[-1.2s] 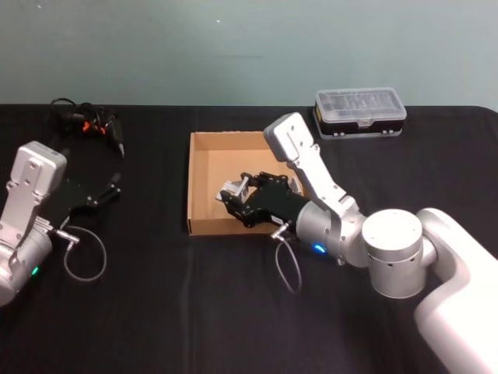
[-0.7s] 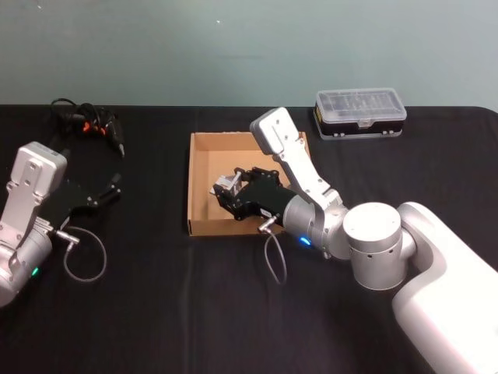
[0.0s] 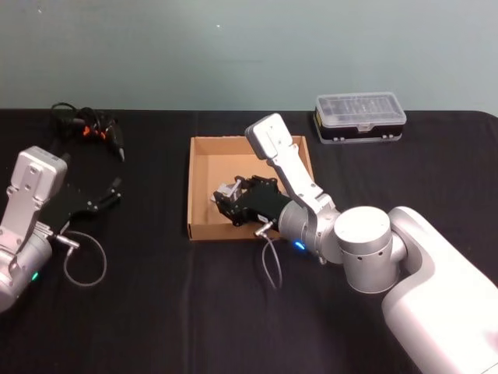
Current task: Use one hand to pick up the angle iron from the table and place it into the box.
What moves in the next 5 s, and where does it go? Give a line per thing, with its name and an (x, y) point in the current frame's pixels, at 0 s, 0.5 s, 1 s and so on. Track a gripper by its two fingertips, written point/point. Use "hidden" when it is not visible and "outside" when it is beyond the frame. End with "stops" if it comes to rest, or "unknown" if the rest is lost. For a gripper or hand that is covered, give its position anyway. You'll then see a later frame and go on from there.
silver angle iron: (227, 193) (226, 200) (227, 206) stops
robot's right gripper: (219, 193)/(237, 180) (218, 199)/(236, 186) (215, 204)/(239, 185) (211, 201)/(247, 175) (226, 179)/(265, 154) (293, 157)/(337, 137) (334, 172)/(380, 157) (339, 177)/(385, 162) stops

